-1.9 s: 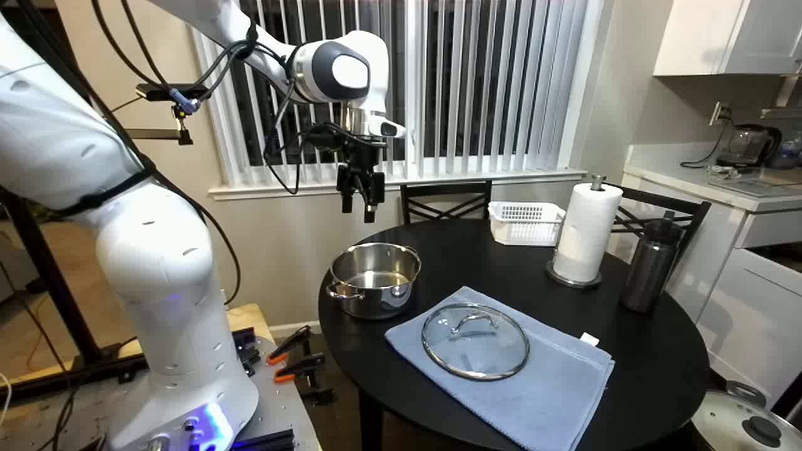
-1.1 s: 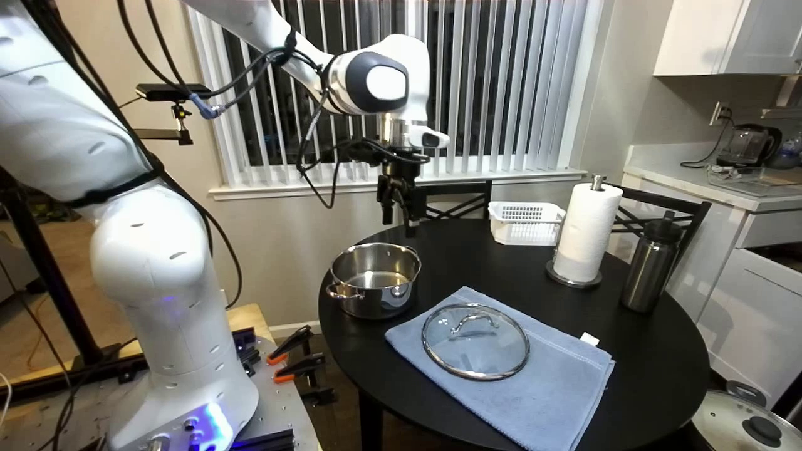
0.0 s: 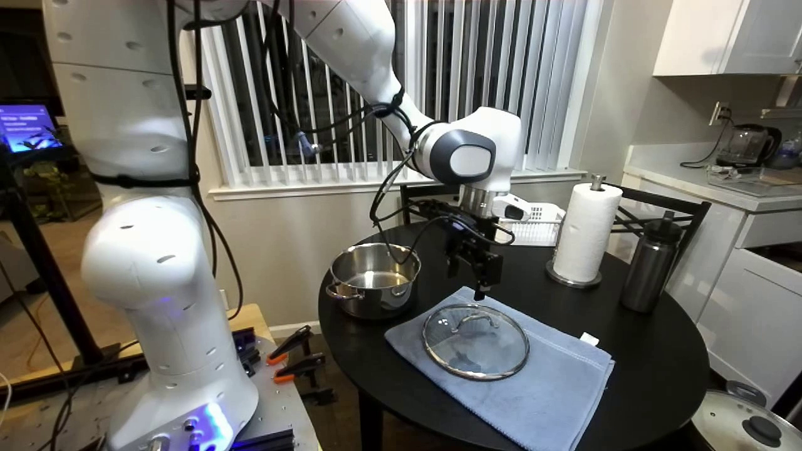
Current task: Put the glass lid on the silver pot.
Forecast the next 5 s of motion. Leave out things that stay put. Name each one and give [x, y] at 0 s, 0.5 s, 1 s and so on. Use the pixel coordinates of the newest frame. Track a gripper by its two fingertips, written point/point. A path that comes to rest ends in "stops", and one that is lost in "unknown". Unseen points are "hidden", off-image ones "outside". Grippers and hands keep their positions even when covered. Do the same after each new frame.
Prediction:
glass lid: [475, 341] [475, 341] [475, 341] [475, 341] [475, 341] [475, 341] [475, 341] [475, 341] [478, 333] [484, 311] [493, 288]
gripper: [478, 299]/[453, 278] [478, 299]/[453, 278] [485, 306]/[465, 286] [493, 319]/[475, 298] [488, 329]/[472, 306] [482, 335]/[466, 312] [481, 332]/[471, 315] [481, 324]/[478, 319] [482, 321]/[478, 317] [487, 287]/[483, 284] [498, 274]/[493, 271]

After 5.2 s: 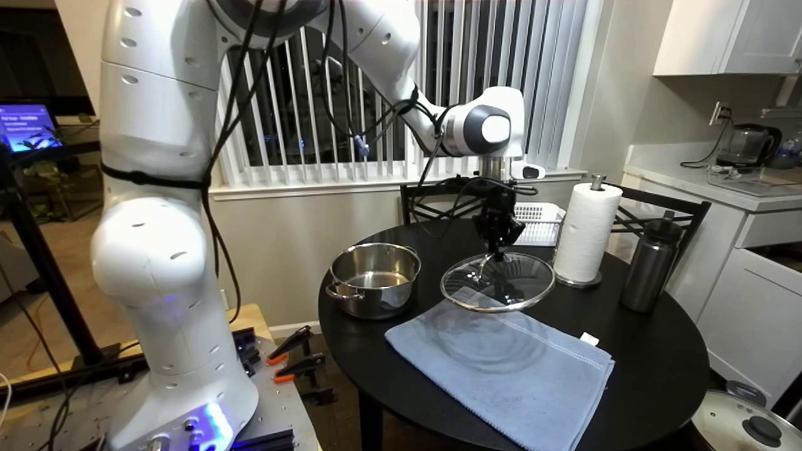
glass lid: [497, 281] [461, 257] [436, 258] [414, 265] [403, 271] [397, 268] [382, 265] [375, 262] stops
gripper: [499, 262]/[494, 260] [465, 236]/[459, 235] [431, 236]/[425, 236] [418, 246]/[412, 247] [405, 254]/[399, 255] [402, 250]/[397, 251] [386, 247]/[380, 248] [378, 244]/[372, 246] stops

